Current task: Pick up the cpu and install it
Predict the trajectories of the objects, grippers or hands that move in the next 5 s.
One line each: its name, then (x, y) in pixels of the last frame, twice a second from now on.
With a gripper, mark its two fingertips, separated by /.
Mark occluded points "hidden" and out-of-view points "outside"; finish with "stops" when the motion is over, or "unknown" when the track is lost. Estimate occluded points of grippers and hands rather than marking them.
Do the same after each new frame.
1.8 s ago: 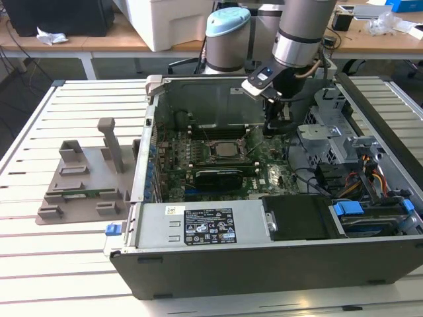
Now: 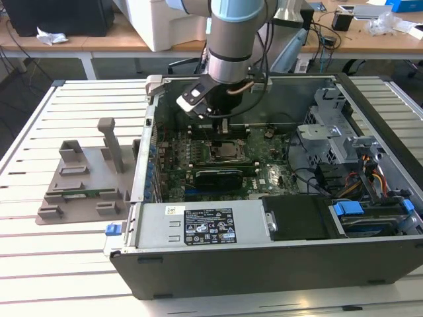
gripper: (213, 145)/(213, 144) (208, 148)/(208, 147) (208, 148)/(208, 148) (214, 147)/(214, 147) (222, 147)/(221, 147) (232, 147)/(232, 147) (230, 142)/(230, 142) (216, 143)/(216, 142) (209, 145)/(209, 144) stops

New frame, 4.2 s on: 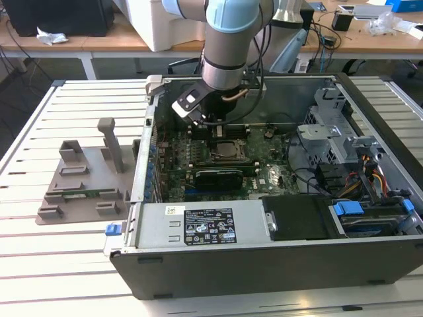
gripper: (209, 145)/(209, 145) (210, 145)/(210, 145) (215, 145)/(215, 145) (225, 145)/(225, 145) (231, 144)/(231, 144) (229, 145)/(229, 144) (221, 147)/(221, 147) (220, 148)/(220, 147) (220, 148)/(220, 148) (222, 150)/(222, 149) (231, 148)/(231, 148)

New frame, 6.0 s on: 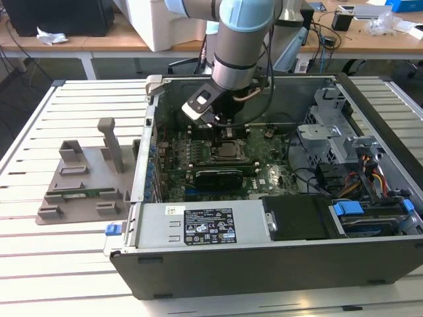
gripper: (213, 145)/(213, 145) (209, 146)/(209, 146) (209, 147)/(209, 147) (209, 147)/(209, 147) (213, 147)/(213, 147) (215, 144)/(215, 143) (218, 141)/(218, 141) (224, 143)/(224, 143) (225, 143)/(225, 143) (227, 135)/(227, 135) (227, 135)/(227, 135)

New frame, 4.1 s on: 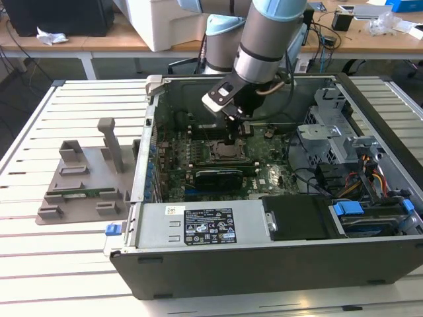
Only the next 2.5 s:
gripper: (226, 143)/(225, 143) (227, 135)/(227, 135) (229, 135)/(229, 135) (237, 136)/(237, 135) (230, 136)/(230, 136) (230, 136)/(230, 136)

